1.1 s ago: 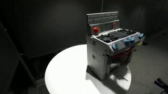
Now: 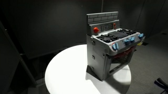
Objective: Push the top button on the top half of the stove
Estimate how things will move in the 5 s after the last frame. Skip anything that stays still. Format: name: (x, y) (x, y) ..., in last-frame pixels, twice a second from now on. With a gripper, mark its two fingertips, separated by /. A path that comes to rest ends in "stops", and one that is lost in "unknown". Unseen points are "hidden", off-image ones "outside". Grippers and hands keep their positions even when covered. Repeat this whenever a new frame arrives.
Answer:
black robot gripper: outside outside (147, 16)/(162, 13) (142, 18)/(157, 14) (141, 17)/(156, 14) (137, 17)/(151, 15) (131, 19)/(144, 16) (125, 21)/(136, 19) (118, 23)/(128, 22) (115, 24)/(126, 23) (115, 25)/(125, 23)

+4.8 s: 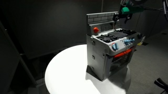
black robot gripper: (115, 25)/(125, 23) (114, 25)/(125, 23) (114, 25)/(125, 23) (115, 24)/(125, 23) (115, 23)/(126, 22) (118, 22)/(128, 21) (121, 22)/(133, 20) (127, 22)/(139, 20) (136, 22)/(148, 19) (146, 22)/(159, 19) (153, 23)/(164, 19)

